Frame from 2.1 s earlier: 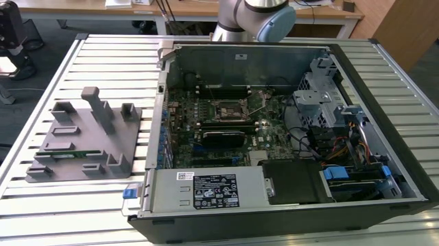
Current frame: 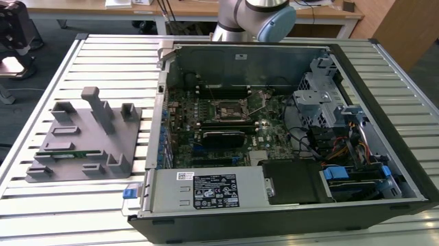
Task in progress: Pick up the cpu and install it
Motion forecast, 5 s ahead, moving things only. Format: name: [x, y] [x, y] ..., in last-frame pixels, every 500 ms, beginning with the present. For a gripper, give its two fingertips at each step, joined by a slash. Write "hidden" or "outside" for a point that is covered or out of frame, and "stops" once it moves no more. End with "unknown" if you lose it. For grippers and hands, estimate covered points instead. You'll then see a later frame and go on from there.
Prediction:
square silver CPU chip: [10, 66] [11, 66] [11, 66] [12, 66] [13, 66] [14, 66] [15, 66] [16, 66] [17, 66] [19, 66] [21, 66]
gripper: [35, 75]/[8, 75] [35, 75]/[9, 75] [36, 75]/[10, 75] [37, 75]/[10, 75] [37, 75]/[11, 75] [38, 75]/[12, 75] [39, 75]/[13, 75] [40, 75]/[14, 75] [41, 75]/[15, 75] [43, 75]/[16, 75] [45, 75]/[19, 75]

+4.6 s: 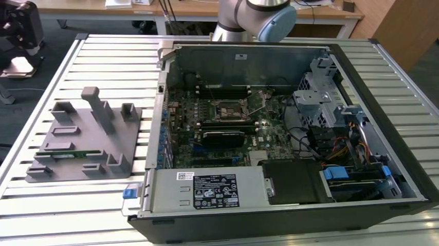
square silver CPU chip: [19, 66] [22, 66] [26, 66] [33, 66] [43, 66] [54, 66] [64, 66] [73, 66] [79, 66] [83, 66] [86, 66]
gripper: [43, 75]/[17, 75] [46, 75]/[19, 75] [49, 75]/[22, 75] [55, 75]/[29, 75] [65, 74]/[39, 75] [76, 74]/[50, 75] [84, 74]/[59, 75] [92, 74]/[67, 74] [99, 74]/[73, 74] [102, 74]/[76, 74] [104, 74]/[79, 74]

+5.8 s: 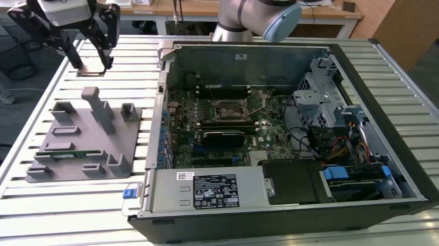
square silver CPU chip: [92, 66] [98, 66] [108, 66] [119, 66] [132, 66] [146, 66] [158, 66] [171, 65] [182, 64] [191, 62] [198, 59]
gripper: [110, 74]/[85, 74] [116, 74]/[91, 74] [124, 74]/[99, 74] [135, 73]/[111, 74] [148, 73]/[123, 74] [160, 73]/[136, 73] [173, 73]/[149, 73] [184, 72]/[161, 73] [194, 71]/[171, 71] [203, 69]/[180, 69] [209, 65]/[187, 65]

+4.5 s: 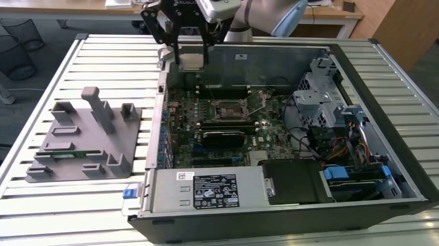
square silver CPU chip: [191, 62] [198, 59] [207, 56] [216, 53] [222, 53] [227, 53] [233, 53] [239, 53] stops
gripper: [203, 69]/[180, 69] [209, 65]/[187, 65] [216, 62]/[194, 62] [225, 60]/[204, 60] [234, 59]/[213, 59] [241, 59]/[220, 59] [247, 59]/[226, 59] stops

